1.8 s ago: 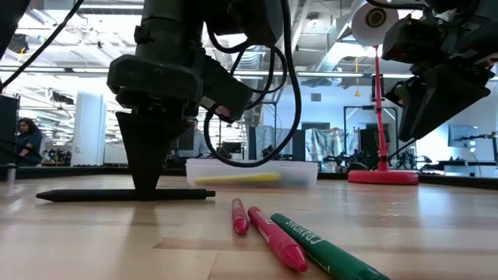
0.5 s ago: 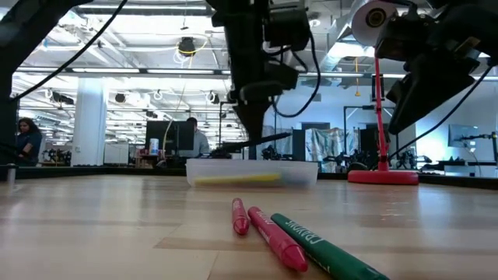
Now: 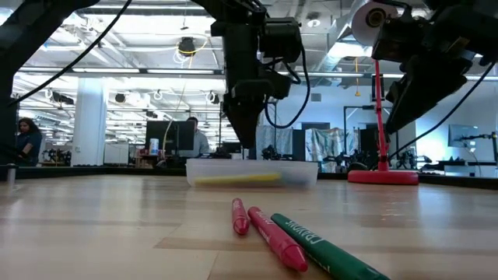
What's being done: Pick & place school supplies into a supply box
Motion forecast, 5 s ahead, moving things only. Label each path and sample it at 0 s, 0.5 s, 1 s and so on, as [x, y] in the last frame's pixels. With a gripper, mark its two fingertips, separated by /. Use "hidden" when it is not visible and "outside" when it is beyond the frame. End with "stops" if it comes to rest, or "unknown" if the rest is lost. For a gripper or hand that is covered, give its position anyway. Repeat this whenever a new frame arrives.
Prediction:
red crayon: [240, 216] [240, 216] [240, 216] [240, 216] [240, 216] [240, 216] [240, 216] [221, 216] [203, 216] [207, 209] [239, 198]
robot's left gripper: [247, 148]/[249, 149] [236, 75]/[241, 71] [168, 16]/[177, 11] outside outside outside outside outside outside outside outside
robot's right gripper: [394, 127]/[388, 132] [374, 77]/[362, 83] [337, 80]/[320, 83] [320, 95]/[293, 92] [279, 154]/[252, 148] [259, 192]/[232, 183] [251, 193]/[228, 186] [254, 213]/[230, 205] [254, 215]/[238, 209] [252, 213]/[250, 213] [287, 211]/[287, 211]

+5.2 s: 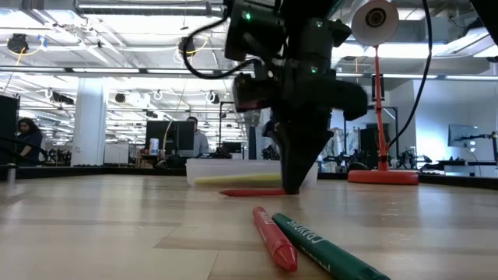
red crayon: [255, 192] [252, 139] [251, 151] hidden hidden hidden hidden hidden hidden hidden hidden
robot's right gripper: [287, 194]/[287, 194] [275, 140]/[275, 140] [272, 151]/[272, 151] [281, 150]/[280, 149] [270, 107]/[268, 108] [291, 76]/[287, 79] [302, 78]/[298, 80] [305, 74]/[300, 77] [306, 71]/[301, 75] [313, 66]/[307, 71] [316, 61]/[310, 67]

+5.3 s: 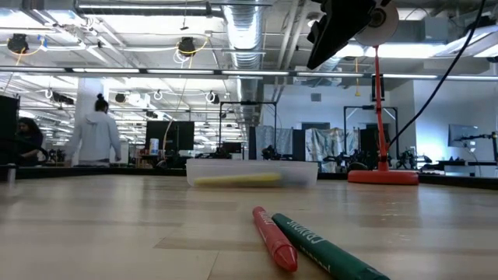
red crayon: [275, 238] [275, 238] [275, 238] [275, 238] [275, 238] [275, 238] [275, 238] [275, 238] [275, 238] [281, 239] [315, 245]
green crayon: [330, 250] [330, 250] [330, 250] [330, 250] [330, 250] [330, 250] [330, 250] [330, 250] [330, 250] [333, 251] [344, 254]
green crayon: hidden hidden hidden hidden hidden hidden [19, 208] [59, 219] [104, 229] [165, 236] [180, 237]
robot's left gripper: outside outside outside outside outside outside [22, 207]/[35, 209] [93, 155]/[90, 158] [152, 151]/[145, 154] [220, 186]/[214, 188] [282, 200]/[278, 202]
robot's right gripper: [316, 61]/[310, 67] [316, 60]/[310, 66] [315, 61]/[310, 66] [316, 61]/[311, 67] [313, 60]/[308, 66] [313, 60]/[308, 66] [314, 60]/[308, 66] [318, 63]/[312, 68] [325, 64]/[319, 70] [331, 64]/[325, 70] [332, 64]/[326, 70]

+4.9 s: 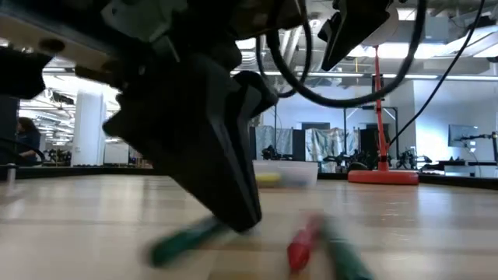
red crayon: [304, 243] [356, 249] [408, 255] [434, 258] [421, 257] [408, 256] [399, 255] stops
green crayon: [191, 240] [135, 228] [79, 217] [45, 211] [44, 211] [44, 211] [43, 211] [42, 211] [45, 210] stops
robot's left gripper: [259, 214]/[254, 217] [214, 219]/[208, 223] [122, 184]/[113, 186] [133, 129]/[126, 130] [4, 161]/outside outside [41, 208]/[7, 215] outside outside outside outside
robot's right gripper: [331, 64]/[325, 69] [333, 65]/[327, 71] [354, 69]/[345, 74] outside outside outside outside outside outside outside outside/[496, 93]

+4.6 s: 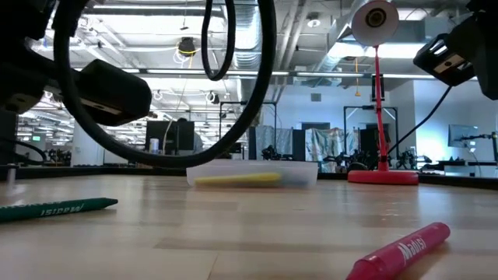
green crayon: [45, 210] [50, 210] [53, 209] [53, 209] [54, 210] [120, 205] [201, 197] [282, 189] [274, 189] [246, 190] [226, 190]
robot's left gripper: outside outside outside outside [24, 228]/[24, 228] [200, 199]/[200, 199] [265, 155]/[265, 156] [288, 191]/[285, 201] [279, 198]/[276, 201] [233, 194]/[232, 195] [231, 194]/[230, 195]
robot's right gripper: outside outside outside/[496, 93] outside/[496, 93] outside/[496, 90] outside/[495, 90] outside outside/[487, 94] outside/[496, 92] outside outside/[481, 95]

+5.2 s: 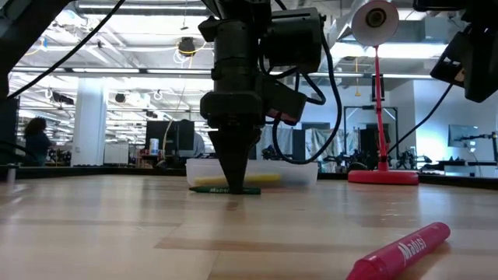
red crayon: [398, 254] [398, 254] [398, 254] [398, 254] [398, 254] [398, 254] [398, 254] [398, 254] [398, 254] [405, 255] [384, 239]
green crayon: [225, 190] [224, 190] [230, 172] [235, 155] [240, 141] hidden hidden hidden hidden hidden hidden
robot's left gripper: [231, 195]/[231, 195] [225, 198]/[225, 198] [250, 143]/[250, 143] [246, 142]/[247, 142] [249, 143]/[249, 143] [239, 143]/[240, 143] [230, 80]/[230, 77] [207, 30]/[208, 29] [200, 16]/[202, 14] [201, 13]/[202, 12] [203, 11]/[204, 10]
robot's right gripper: outside/[478, 96] [492, 78]/[471, 98] [479, 81]/[461, 100] [478, 81]/[461, 99] [479, 81]/[461, 99] [479, 77]/[460, 96] [477, 9]/[441, 39] [455, 37]/[401, 65] [438, 143]/[377, 155] [453, 255]/[389, 245] [448, 272]/[442, 271]

